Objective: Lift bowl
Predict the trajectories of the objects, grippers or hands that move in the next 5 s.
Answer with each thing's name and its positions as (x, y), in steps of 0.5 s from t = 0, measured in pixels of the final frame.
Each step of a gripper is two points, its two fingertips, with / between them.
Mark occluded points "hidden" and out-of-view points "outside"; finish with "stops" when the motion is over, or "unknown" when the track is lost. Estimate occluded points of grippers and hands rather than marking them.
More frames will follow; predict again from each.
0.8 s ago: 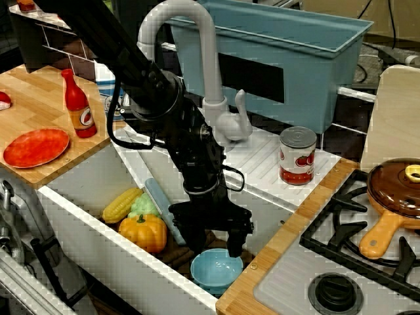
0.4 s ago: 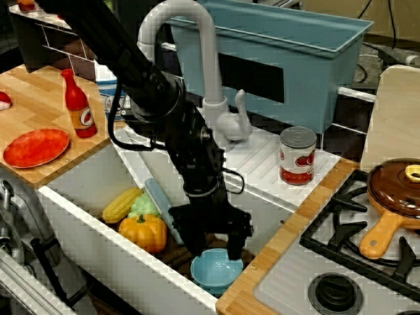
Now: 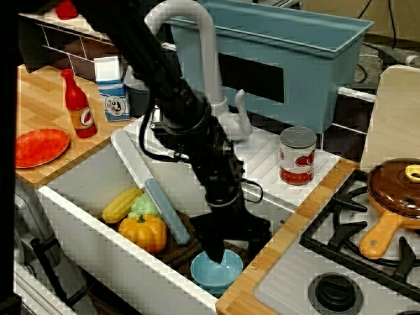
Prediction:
light blue bowl: (217, 271) (217, 271) (215, 268) (212, 262) (208, 255) (193, 235) (175, 219) (168, 202) (173, 181) (178, 162) (176, 157)
black robot gripper: (218, 262)/(253, 261) (220, 266)/(254, 263) (222, 265)/(252, 263) (222, 259)/(244, 258) (222, 253)/(236, 253) (209, 233)/(220, 234) (189, 214)/(201, 214) (181, 194)/(195, 194) (185, 171)/(200, 170) (189, 150)/(204, 148) (187, 144)/(202, 142)

